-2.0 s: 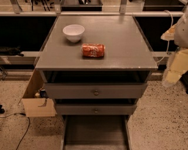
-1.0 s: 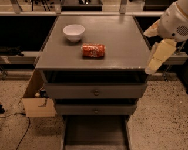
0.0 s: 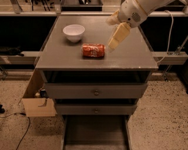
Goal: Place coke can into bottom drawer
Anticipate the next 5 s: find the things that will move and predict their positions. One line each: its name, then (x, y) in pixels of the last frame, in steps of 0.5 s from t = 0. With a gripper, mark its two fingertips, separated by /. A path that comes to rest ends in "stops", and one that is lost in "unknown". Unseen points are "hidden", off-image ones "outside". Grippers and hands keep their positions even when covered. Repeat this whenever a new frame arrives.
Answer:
red coke can: (93, 50) (93, 50) (93, 50) (93, 50) (93, 50) (93, 50) (93, 50) (93, 51) (93, 51) (93, 51) (98, 49)
robot gripper: (110, 50)/(106, 22) (94, 54)/(98, 28) (95, 56)/(98, 30) (94, 56)/(97, 31) (92, 54)/(95, 31) (90, 57)/(94, 35) (89, 59)/(92, 38) (88, 56)/(89, 43) (87, 54)/(88, 46) (87, 54)/(88, 46) (92, 53)/(93, 44)

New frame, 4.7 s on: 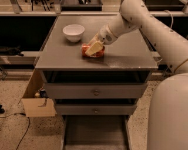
red coke can: (93, 51) (100, 49) (112, 51) (124, 58) (131, 68) (130, 75) (124, 80) (120, 85) (120, 92) (116, 100) (112, 108)
robot gripper: (87, 54)/(88, 46) (95, 52)/(95, 43) (106, 54)/(106, 44) (116, 60)/(117, 49) (122, 71)/(123, 59) (121, 78)/(122, 65) (115, 83)/(116, 71) (112, 88)/(113, 77) (112, 94)/(114, 84) (109, 102)/(110, 92) (105, 109)/(107, 101)

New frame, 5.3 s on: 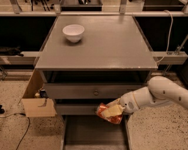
red coke can: (110, 114) (103, 119) (101, 124) (98, 123) (97, 127) (99, 131) (103, 132) (99, 132) (99, 134) (97, 131) (97, 130)
robot gripper: (103, 114)/(104, 106) (97, 119)/(99, 112) (95, 124)/(97, 117) (92, 123)/(94, 117) (92, 127)/(94, 121) (93, 130)/(95, 124) (97, 131)/(100, 125) (94, 131)/(97, 125) (93, 132)/(96, 127) (92, 129)/(95, 125) (91, 127)/(94, 125)

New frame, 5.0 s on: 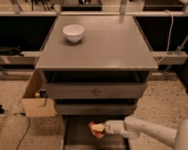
red coke can: (97, 130) (96, 128) (95, 129) (93, 129) (94, 131) (95, 132) (95, 133) (96, 135) stops
robot gripper: (91, 127)/(94, 125) (92, 126)/(94, 123) (90, 126)/(93, 124) (88, 126)/(90, 124) (89, 128)/(92, 126) (90, 130)/(93, 127) (90, 130)/(93, 128) (91, 132)/(94, 130) stops

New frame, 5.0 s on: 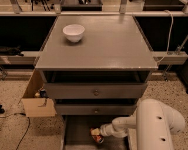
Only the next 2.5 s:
red coke can: (97, 136) (97, 137) (97, 137) (97, 137) (95, 140) (93, 143)
robot gripper: (91, 133)/(94, 130) (91, 134)/(95, 131) (91, 134)/(95, 131) (91, 134)/(95, 131) (89, 134)/(95, 133) (87, 134)/(96, 134)

